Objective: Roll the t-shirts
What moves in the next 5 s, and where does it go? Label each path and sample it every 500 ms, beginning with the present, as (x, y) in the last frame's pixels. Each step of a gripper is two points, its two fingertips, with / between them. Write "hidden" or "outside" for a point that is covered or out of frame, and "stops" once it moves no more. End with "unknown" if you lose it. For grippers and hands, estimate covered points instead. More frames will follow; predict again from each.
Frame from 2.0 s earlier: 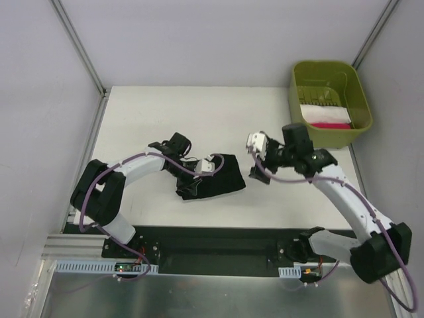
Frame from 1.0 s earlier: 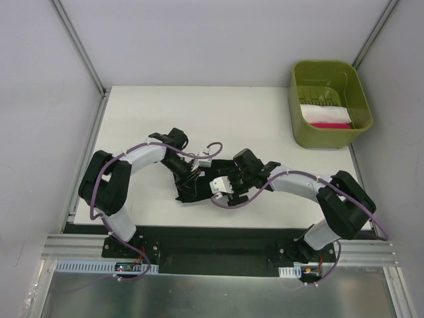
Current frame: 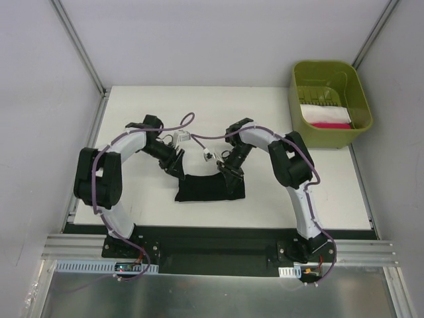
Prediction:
black t-shirt: (210, 187) (208, 185) (208, 185) (208, 183) (211, 177) (214, 190) (211, 189) (211, 189) (211, 189) (209, 187) (212, 189)
robot's left gripper: (181, 172)/(185, 178) (187, 172)/(190, 195) (193, 182)/(191, 203) (194, 184)/(192, 195) (196, 180)/(195, 187) (197, 192)/(197, 196) (196, 191)/(196, 194) (197, 191)/(197, 194) (198, 191)/(198, 193) (194, 188)/(194, 190) (189, 183)/(190, 184)
robot's right gripper: (229, 193)/(228, 190) (226, 189)/(227, 188) (225, 188)/(226, 188) (220, 184)/(226, 185) (260, 152)/(272, 135) (236, 194)/(232, 171) (246, 175)/(249, 152) (240, 202)/(233, 179) (234, 203)/(227, 181) (226, 187)/(223, 179) (230, 188)/(227, 183)

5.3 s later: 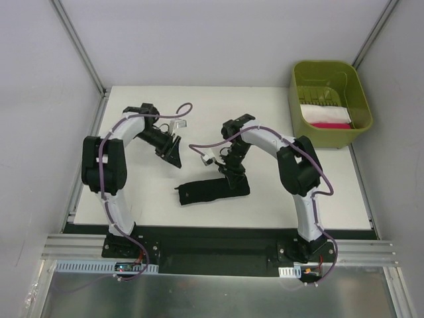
black t-shirt: (214, 190) (206, 190) (202, 193) (201, 194) (206, 192) stops
robot's left gripper: (178, 163)/(182, 167) (184, 152)/(188, 165) (188, 202)/(188, 203) (184, 203)/(184, 204) (184, 198)/(184, 200) (176, 182)/(176, 183) (161, 184)/(161, 186) (159, 186)/(160, 187) stops
robot's right gripper: (231, 188)/(229, 184) (223, 192)/(222, 189) (221, 193)/(221, 190) (218, 195)/(219, 192) (233, 185)/(238, 173) (220, 184)/(222, 167) (211, 188)/(212, 173) (208, 195)/(209, 181) (207, 203)/(207, 189) (207, 207)/(206, 188) (202, 202)/(202, 183)

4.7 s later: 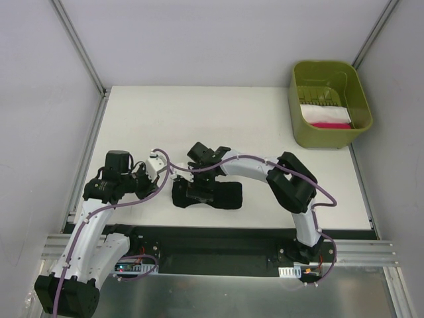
black t-shirt: (207, 194) (207, 194) (210, 193) (234, 176) (276, 133) (319, 101) (323, 104) (321, 121) (307, 121) (322, 106) (329, 109)
green plastic bin: (329, 104) (329, 104) (329, 104) (329, 104) (329, 104) (329, 104) (329, 104) (327, 116) (324, 128) (323, 132) (323, 132)
rolled white t-shirt: (325, 114) (325, 114) (325, 114) (325, 114) (325, 114) (325, 114) (325, 114) (323, 126) (320, 139) (319, 142) (319, 142)
rolled pink t-shirt: (330, 126) (330, 126) (330, 126) (330, 126) (330, 126) (330, 126) (330, 126) (326, 138) (321, 154) (319, 158) (319, 158)
robot's left gripper: (158, 187)/(159, 188) (155, 186)/(156, 187) (148, 195)/(150, 200) (149, 179)/(151, 185) (163, 158)/(166, 163) (164, 158)/(167, 163) (161, 167)/(164, 171) (161, 170)/(164, 174) (161, 174)/(164, 179) (162, 173)/(165, 178) (156, 176)/(158, 179)
robot's right gripper: (203, 203)/(203, 183) (201, 197)/(201, 190) (204, 195)/(204, 191) (226, 190)/(226, 186) (264, 130)/(267, 126) (324, 90)/(329, 87) (318, 98)/(322, 94) (314, 117)/(316, 112) (288, 132)/(291, 128) (319, 96)/(322, 91) (325, 103)/(327, 98)

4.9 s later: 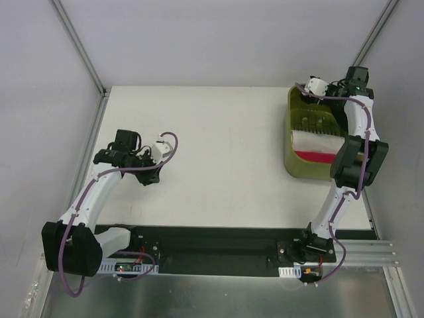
black t-shirt: (331, 107) (323, 117) (323, 124) (323, 124) (323, 127) (324, 129) (325, 130) (323, 130) (320, 131) stops
robot's left gripper: (157, 177)/(159, 180) (152, 170)/(155, 174) (150, 169)/(153, 173) (149, 169)/(152, 173) (149, 169)/(152, 173) (149, 169)/(152, 173) (155, 162)/(158, 167) (156, 154)/(159, 158) (157, 150)/(160, 154) (157, 147)/(161, 152) (152, 108)/(168, 125)
robot's right gripper: (328, 101)/(330, 96) (316, 114)/(317, 109) (311, 125)/(311, 121) (311, 120)/(312, 116) (312, 133)/(313, 128) (314, 142)/(316, 123) (331, 121)/(338, 98) (309, 103)/(316, 99) (294, 124)/(299, 121) (294, 123)/(308, 117) (254, 106)/(273, 93)

